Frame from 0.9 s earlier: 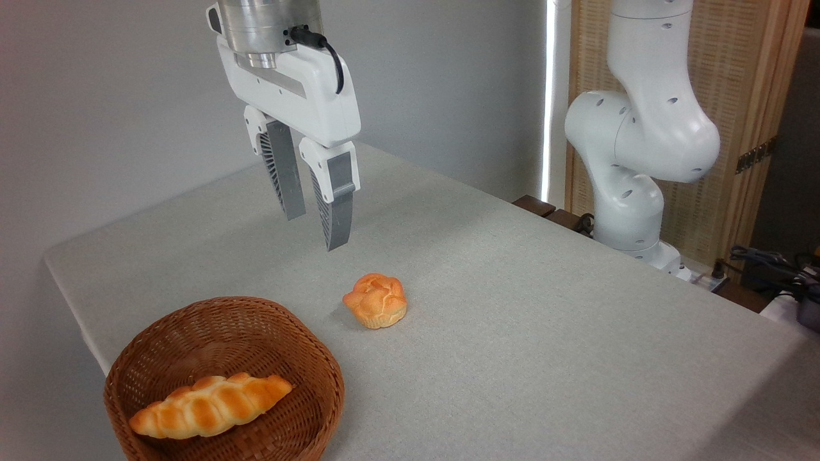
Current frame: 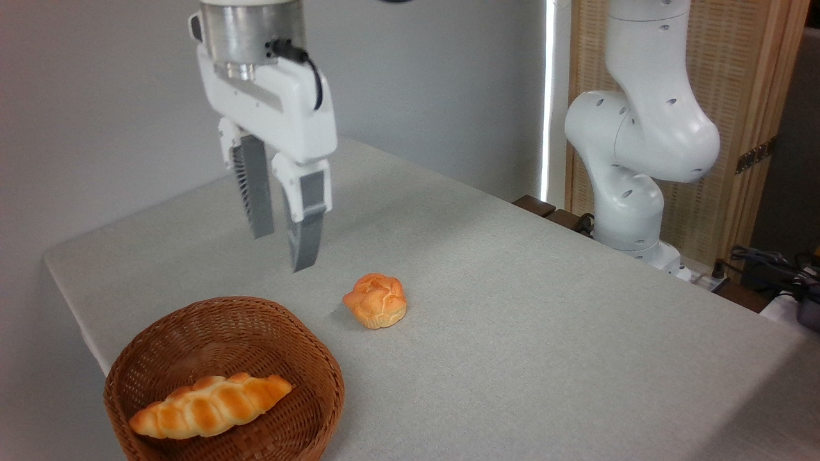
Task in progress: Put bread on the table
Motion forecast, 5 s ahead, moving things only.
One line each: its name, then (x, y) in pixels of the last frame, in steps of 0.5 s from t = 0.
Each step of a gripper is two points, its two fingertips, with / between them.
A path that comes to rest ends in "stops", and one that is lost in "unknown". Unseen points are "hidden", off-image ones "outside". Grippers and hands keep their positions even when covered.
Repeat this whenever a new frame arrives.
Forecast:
long braided bread: (210, 406) (210, 406) (210, 406) (210, 405) (209, 402) (208, 398) (203, 390) (254, 352) (342, 295) (451, 300) (457, 319)
robot gripper: (304, 269)/(264, 236) (269, 328)/(235, 292) (234, 386)/(207, 348) (211, 422)/(190, 384) (206, 422)/(190, 390) (201, 420)/(189, 393) (192, 407)/(183, 385) (245, 366)/(234, 348) (338, 305)/(323, 292) (448, 314)/(432, 301) (457, 333)/(434, 318)

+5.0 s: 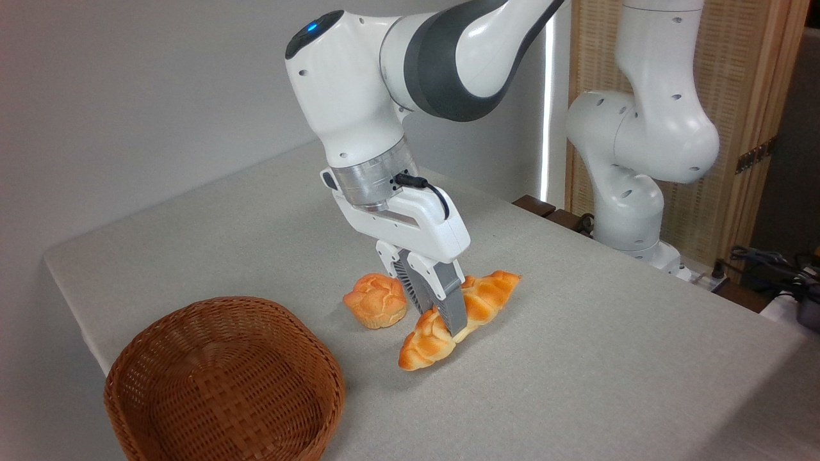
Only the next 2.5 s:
long braided bread: (457, 319) (454, 321) (450, 324) (445, 339) stops
robot gripper: (457, 333)/(434, 318) (463, 339)/(422, 315) (460, 342)/(416, 315) (450, 337)/(406, 315) (404, 298)/(359, 274) (349, 251)/(302, 222)

